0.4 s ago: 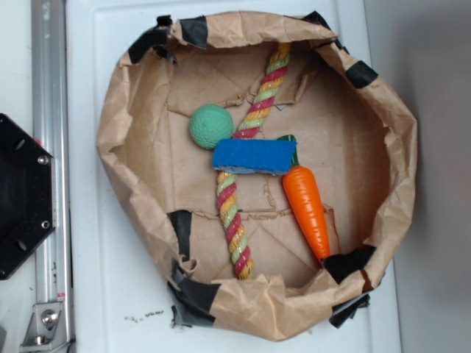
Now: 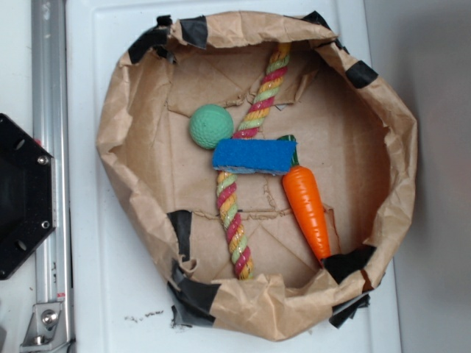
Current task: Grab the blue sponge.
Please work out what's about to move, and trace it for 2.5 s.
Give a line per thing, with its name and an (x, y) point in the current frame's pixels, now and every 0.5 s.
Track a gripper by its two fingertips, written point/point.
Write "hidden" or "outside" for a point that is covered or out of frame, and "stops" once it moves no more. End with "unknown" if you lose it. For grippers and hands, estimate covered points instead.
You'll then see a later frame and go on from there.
black robot gripper: outside (235, 70)/(222, 125) (268, 121)/(252, 175) (265, 133)/(260, 167) (274, 126)/(270, 165) (284, 103)/(281, 156)

